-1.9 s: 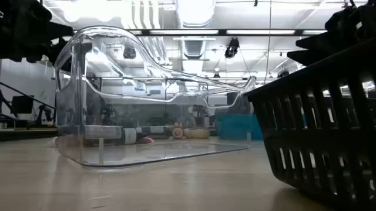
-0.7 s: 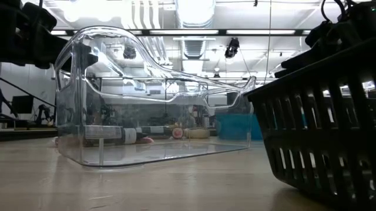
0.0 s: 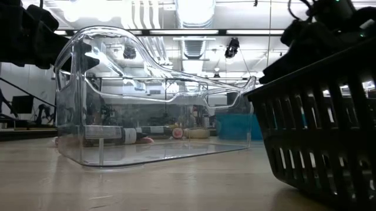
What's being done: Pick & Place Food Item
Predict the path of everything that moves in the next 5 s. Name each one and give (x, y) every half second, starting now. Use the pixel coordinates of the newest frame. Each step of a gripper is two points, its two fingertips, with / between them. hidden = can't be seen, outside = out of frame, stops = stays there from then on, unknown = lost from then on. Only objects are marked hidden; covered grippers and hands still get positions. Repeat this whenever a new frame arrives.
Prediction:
robot's left gripper: (98, 62)/(88, 49) (98, 63)/(88, 50) (98, 65)/(88, 54) (99, 70)/(88, 59) (99, 70)/(88, 60) stops
robot's right gripper: (262, 73)/(259, 81) (258, 95)/(254, 105) (270, 100)/(262, 108) (301, 101)/(289, 106) (323, 102)/(305, 109) (359, 90)/(330, 103) (372, 105)/(335, 113) outside/(347, 133) outside/(345, 144) (373, 149)/(353, 145) (363, 141)/(352, 139)

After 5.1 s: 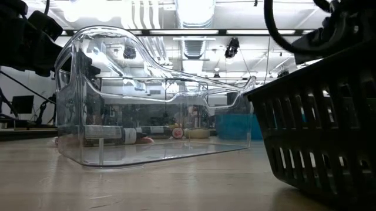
black food coloring bottle: hidden hidden hidden hidden hidden hidden (288, 89) (258, 54) (228, 19) (206, 32) (193, 53)
robot's right gripper: (359, 136)/(348, 134) (352, 132)/(342, 130) (351, 134)/(341, 133) (350, 134)/(340, 133) (346, 133)/(336, 132) (330, 131)/(322, 129) (299, 108)/(292, 107) (255, 64)/(251, 65) (225, 21)/(222, 23) (197, 40)/(196, 41) (194, 69)/(193, 70)

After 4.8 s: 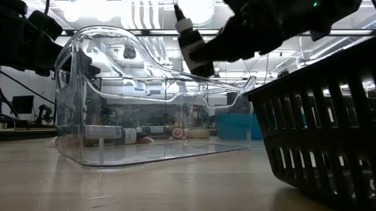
clear plastic bin: (147, 108) (147, 108) (144, 108) (141, 107) (137, 107) (136, 106) (136, 106) (136, 106) (136, 106) (139, 104) (143, 103)
black food coloring bottle: (194, 47) (193, 62) (188, 80) (184, 98) (179, 116) (176, 134) (176, 134) (176, 134) (176, 134) (182, 135) (187, 135)
robot's left gripper: (99, 71)/(88, 61) (99, 71)/(88, 61) (99, 72)/(88, 62) (99, 74)/(88, 65) (99, 74)/(88, 65) (99, 75)/(88, 65) (98, 82)/(88, 71) (107, 77)/(97, 67) (119, 96)/(112, 93) (114, 122)/(105, 117) (109, 133)/(102, 127)
robot's right gripper: (192, 57)/(192, 58) (194, 69)/(192, 70) (184, 86)/(182, 88) (184, 110)/(181, 111) (192, 109)/(185, 112) (180, 93)/(172, 97) outside/(155, 10) (214, 12)/(208, 20) (243, 16)/(233, 23) (250, 13)/(239, 21) (251, 12)/(239, 20)

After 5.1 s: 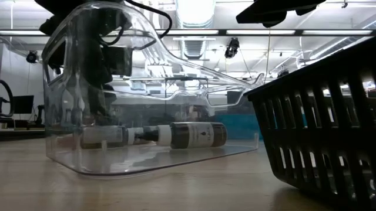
clear plastic bin: (145, 103) (152, 101) (152, 100) (150, 96) (142, 94) (135, 98) (137, 98) (139, 98) stops
black food coloring bottle: (187, 135) (194, 135) (196, 136) (196, 134) (190, 133) (185, 136) (189, 136) (193, 137) (195, 137) stops
dark squeeze bottle with white cap: (112, 136) (116, 137) (115, 137) (113, 137) (107, 137) (99, 137) (95, 138) (96, 136) (99, 132) (102, 125) (107, 107)
robot's left gripper: (109, 135)/(102, 129) (110, 139)/(104, 132) (111, 136)/(108, 133) (113, 133)/(113, 133) (111, 127)/(105, 123) (108, 128)/(95, 117) (102, 141)/(87, 132) (95, 138)/(89, 135) (97, 135)/(92, 134) (109, 122)/(106, 122) (112, 108)/(110, 108)

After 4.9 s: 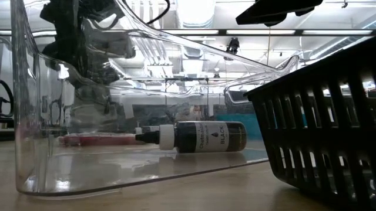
dark squeeze bottle with white cap: (103, 113) (126, 82) (144, 63) (150, 21) (157, 30) (160, 54) (149, 77) (129, 93) (125, 96) (129, 96) (147, 110)
robot's left gripper: (110, 112)/(107, 112) (130, 80)/(128, 79) (146, 64)/(144, 63) (150, 21)/(146, 16) (153, 18)/(150, 13) (169, 50)/(166, 46) (154, 73)/(148, 68) (138, 88)/(130, 83) (129, 91)/(121, 87) (140, 90)/(134, 86) (141, 93)/(125, 84)
robot's right gripper: (249, 15)/(239, 22) (248, 14)/(238, 21) (244, 0)/(236, 11) outside/(243, 5) outside/(242, 4) outside/(242, 6) outside/(242, 9) stops

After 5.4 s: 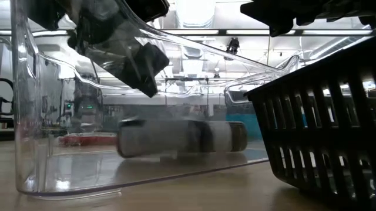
robot's left gripper: (153, 91)/(137, 82) (181, 78)/(170, 73) (198, 53)/(196, 50) (149, 34)/(147, 28) (126, 68)/(127, 64) (133, 85)/(136, 82) (151, 96)/(153, 96) (154, 99)/(157, 100) (156, 115)/(161, 115) (158, 111)/(163, 113) (158, 114)/(165, 112)
robot's right gripper: outside/(241, 10) (247, 39)/(241, 46) (245, 52)/(240, 56) (245, 52)/(240, 55) (245, 52)/(240, 55) (245, 52)/(240, 55) (246, 53)/(240, 56) (248, 58)/(242, 60) (249, 57)/(243, 60) (251, 57)/(243, 61) (254, 59)/(246, 64)

